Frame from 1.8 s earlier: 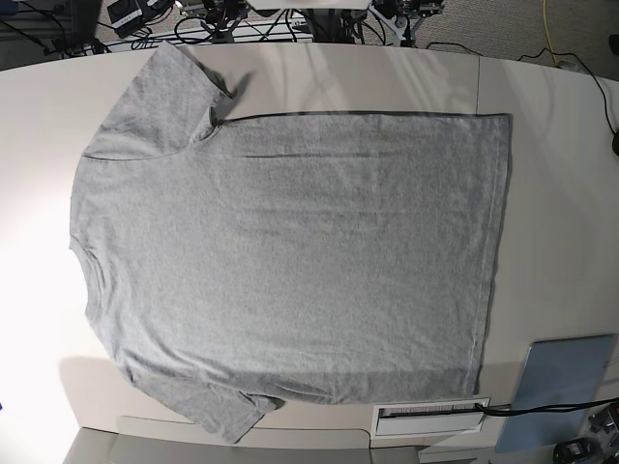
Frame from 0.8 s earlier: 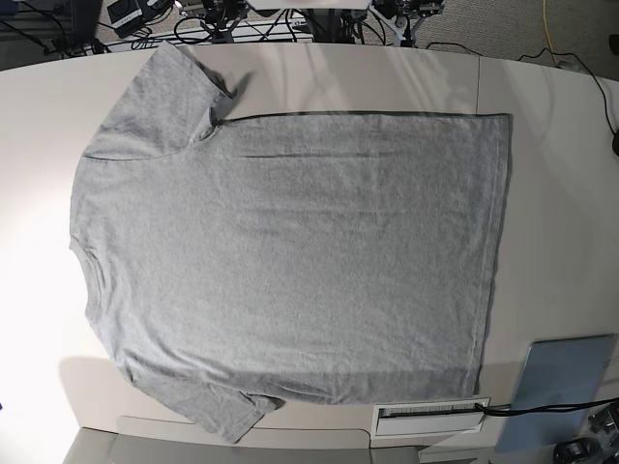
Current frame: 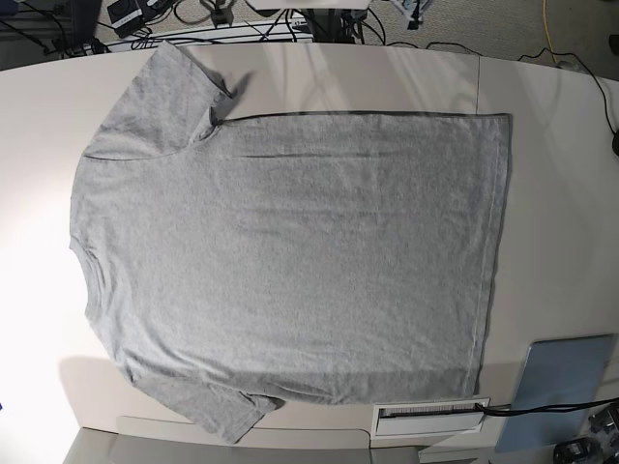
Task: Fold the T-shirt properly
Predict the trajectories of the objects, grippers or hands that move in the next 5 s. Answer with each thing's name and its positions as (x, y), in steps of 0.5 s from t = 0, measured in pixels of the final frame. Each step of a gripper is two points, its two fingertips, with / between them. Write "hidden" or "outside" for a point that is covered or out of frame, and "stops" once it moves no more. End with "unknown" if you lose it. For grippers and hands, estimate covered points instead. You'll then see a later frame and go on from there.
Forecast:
robot's left gripper: outside outside (474, 39)/(465, 35) (508, 126)/(481, 102) (481, 131)/(465, 102) (490, 147)/(474, 118) (489, 156)/(476, 135) (479, 144)/(478, 142) (474, 147)/(473, 145) stops
robot's right gripper: outside outside outside/(150, 1) (117, 56)/(108, 62) (107, 52)/(91, 64) (111, 82)/(88, 101) (110, 94)/(90, 115) (74, 86)/(60, 109) (103, 92)/(95, 116) (120, 100)/(116, 123) (138, 121)/(131, 142)

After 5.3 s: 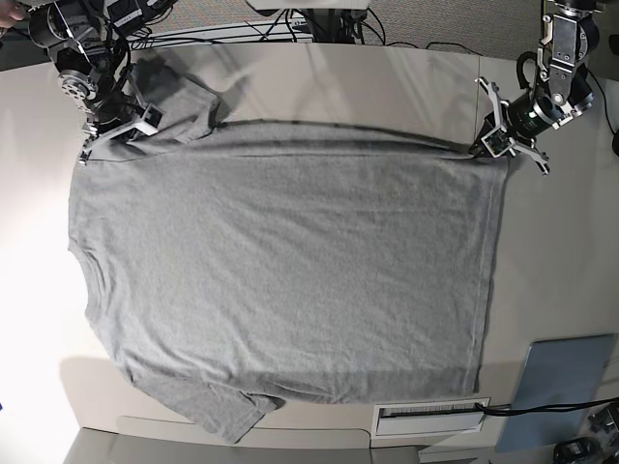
grey T-shirt: (280, 256) (289, 228) (288, 207) (289, 206) (290, 225) (292, 240) (291, 242) stops
robot's left gripper: (474, 147)/(473, 145) (497, 103)/(496, 102) (502, 80)/(501, 79) (511, 100)/(509, 98) (515, 139)/(513, 138) (498, 167)/(497, 165) (501, 193)/(499, 192) (501, 214)/(499, 212) (502, 213)/(500, 212) (501, 214)/(500, 213) (512, 219)/(485, 198)
robot's right gripper: (120, 131)/(119, 133) (110, 112)/(110, 114) (114, 63)/(113, 65) (98, 100)/(97, 101) (108, 170)/(107, 172) (108, 198)/(107, 200) (107, 197)/(106, 199) (110, 197)/(108, 199) (123, 211)/(121, 213) (121, 215)/(120, 217) (120, 213)/(105, 230)

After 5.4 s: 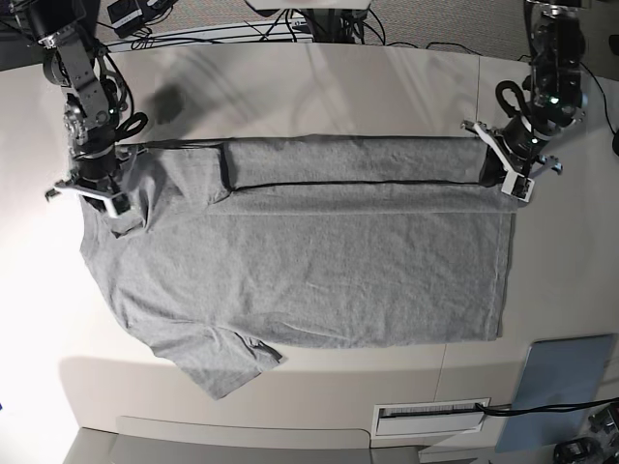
grey T-shirt: (289, 246) (289, 245) (285, 202) (282, 186) (282, 184) (281, 174) (280, 166) stops
robot's left gripper: (485, 188)/(484, 187) (464, 168)/(463, 168) (457, 105)/(456, 105) (462, 93)/(461, 93) (464, 85)/(463, 85) (461, 77)/(460, 76) (513, 198)/(483, 191) (516, 267)/(490, 268) (509, 259)/(485, 262) (483, 259)/(481, 260) (473, 257)/(471, 257)
robot's right gripper: (103, 203)/(103, 203) (114, 168)/(114, 168) (102, 113)/(102, 113) (94, 115)/(94, 115) (91, 107)/(90, 107) (83, 94)/(83, 95) (56, 177)/(56, 177) (70, 225)/(46, 229) (74, 221)/(50, 226) (79, 237)/(55, 242) (102, 263)/(82, 267)

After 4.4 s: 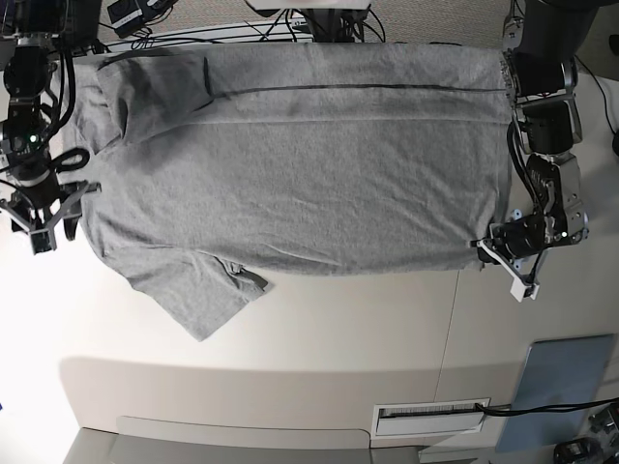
grey T-shirt: (280, 166) (279, 166) (278, 166) (271, 174) (267, 164) (264, 148) (264, 142) (263, 140) stops
robot's left gripper: (485, 259)/(482, 259) (473, 258)/(471, 258) (474, 256)/(472, 256) (478, 282)/(476, 282) (474, 262)/(472, 262) (485, 213)/(483, 212) (483, 182)/(481, 182) (482, 178)/(480, 177) (480, 164)/(478, 164) (492, 166)/(466, 156) (494, 171)/(468, 162)
robot's right gripper: (75, 226)/(51, 231) (97, 268)/(77, 272) (121, 251)/(106, 255) (91, 265)/(89, 266) (64, 245)/(62, 246) (47, 199)/(45, 199) (60, 171)/(58, 171) (51, 165)/(49, 165) (49, 157)/(47, 157) (54, 161)/(40, 166) (96, 218)/(81, 221)

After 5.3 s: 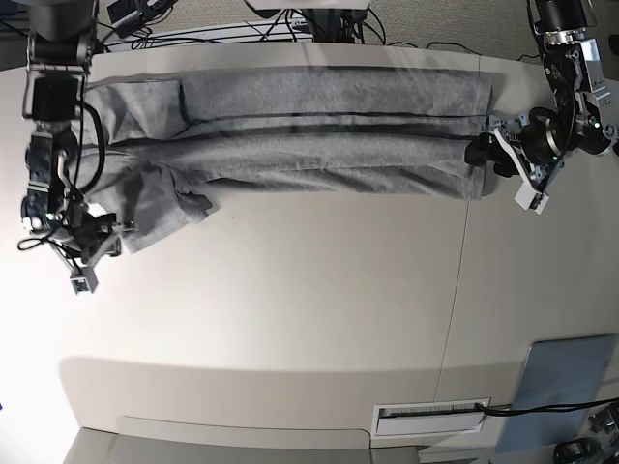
grey T-shirt: (262, 137) (262, 137) (262, 137) (263, 135) (264, 133) (264, 133) (264, 133) (264, 133) (270, 134) (294, 138) (286, 138)
robot's left gripper: (494, 174)/(468, 164) (494, 174)/(468, 164) (496, 172)/(470, 162) (497, 173)/(470, 164) (497, 173)/(471, 164) (497, 174)/(471, 164) (495, 175)/(469, 166) (480, 154)/(460, 151) (463, 141)/(460, 141) (513, 159)/(508, 158) (434, 150)/(428, 147)
robot's right gripper: (124, 242)/(110, 244) (133, 236)/(119, 237) (112, 244)/(111, 245) (132, 187)/(131, 188) (160, 114)/(159, 115) (165, 93)/(159, 98) (163, 112)/(146, 125) (157, 130)/(140, 143) (151, 136)/(133, 149) (96, 169)/(77, 177) (70, 172)/(52, 177)

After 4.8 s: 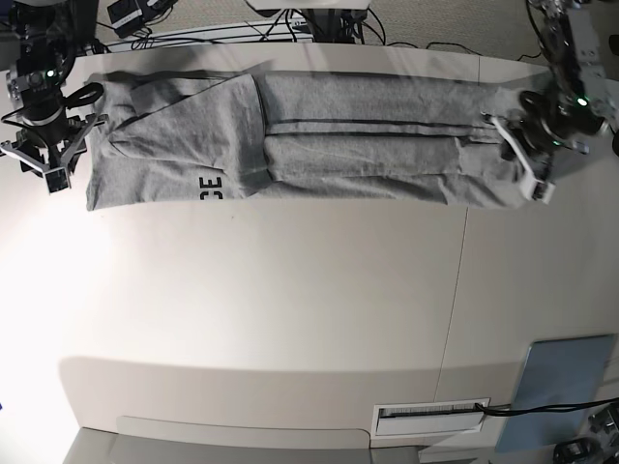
grey T-shirt: (304, 138) (259, 138) (254, 139) (248, 140) (245, 141) (244, 141) (244, 141) (244, 141) (246, 142) (184, 152) (219, 156)
robot's left gripper: (511, 160)/(505, 158) (352, 169)/(346, 166) (288, 159)/(283, 156) (279, 183)/(249, 160) (340, 183)/(309, 164) (293, 171)/(267, 148) (299, 171)/(272, 148) (300, 171)/(273, 148) (300, 171)/(273, 148) (323, 162)/(294, 139) (331, 160)/(302, 143)
robot's right gripper: (73, 162)/(55, 168) (69, 172)/(51, 177) (69, 171)/(51, 176) (68, 171)/(50, 176) (80, 157)/(63, 162) (88, 144)/(77, 144) (95, 146)/(82, 144) (119, 139)/(107, 137) (124, 140)/(123, 140) (64, 165)/(62, 165) (174, 179)/(171, 180)

